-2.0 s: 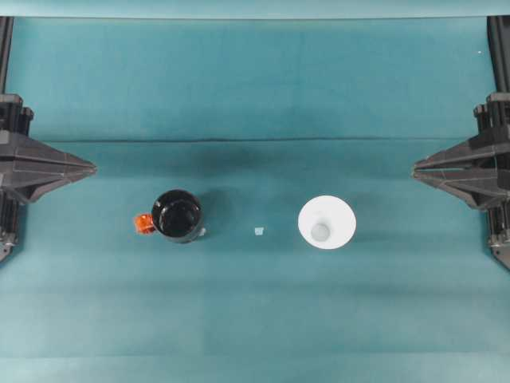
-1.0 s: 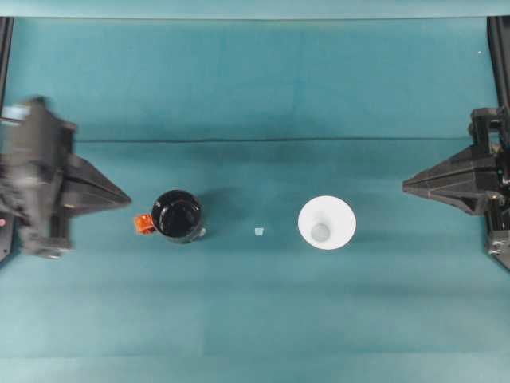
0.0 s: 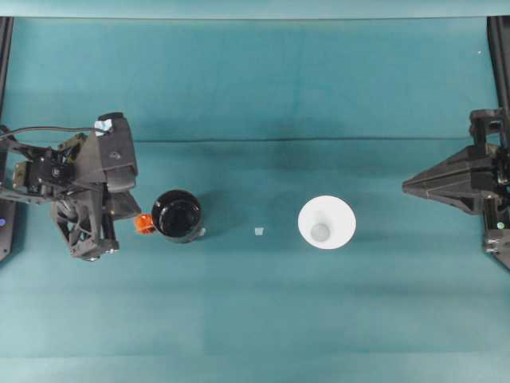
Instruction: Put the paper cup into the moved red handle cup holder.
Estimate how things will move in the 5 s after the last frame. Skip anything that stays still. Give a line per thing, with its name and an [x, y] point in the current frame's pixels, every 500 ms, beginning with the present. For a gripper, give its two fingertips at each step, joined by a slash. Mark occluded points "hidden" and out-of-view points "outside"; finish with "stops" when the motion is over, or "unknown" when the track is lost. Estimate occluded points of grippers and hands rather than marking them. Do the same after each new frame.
black cup holder with red handle: [174, 217] [174, 217] [174, 217] [174, 217] [174, 215] [178, 213] [209, 205] [244, 212] [253, 216] stops
robot's left gripper: [143, 211]/[144, 214] [147, 197]/[155, 242] [150, 200]/[159, 245] [149, 202]/[159, 245] [152, 205]/[160, 242] [158, 220]/[160, 233] [190, 206]/[190, 220] [232, 209]/[231, 223] [234, 217]/[233, 230] [238, 217]/[237, 230] [238, 205]/[237, 239]

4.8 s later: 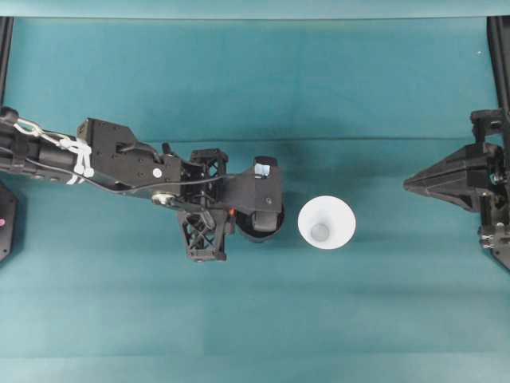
white paper cup: [327, 222] [327, 222] [327, 222] [327, 222] [327, 222] [327, 222] [327, 222] [322, 220] [312, 194] [287, 172] [261, 188]
robot's left gripper: [238, 215]/[237, 228] [240, 199]/[239, 244] [200, 163]/[198, 215] [141, 143]/[138, 201] [139, 147]/[136, 204] [140, 147]/[136, 205] [140, 147]/[136, 204] [139, 147]/[136, 204] [139, 148]/[137, 204] stops
robot's right gripper: [409, 184]/[409, 183] [409, 181]/[409, 180] [410, 175]/[410, 174] [400, 179]/[400, 177] [362, 201]/[376, 156] [329, 213]/[348, 168] [316, 218]/[333, 177] [323, 199]/[323, 198] [327, 190]/[327, 190] [289, 145]/[289, 145] [261, 172]/[261, 172]

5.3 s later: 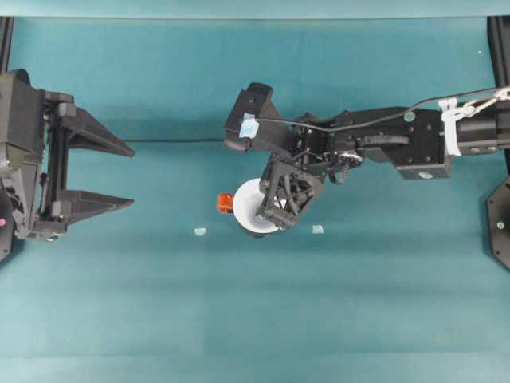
robot's right gripper: [264, 185]/[264, 185] [265, 187]/[265, 187] [256, 207]/[269, 175] [246, 193]/[264, 149] [291, 176]/[298, 120] [334, 187]/[336, 126] [352, 186]/[354, 124] [353, 186]/[355, 125] [353, 187]/[355, 126] stops

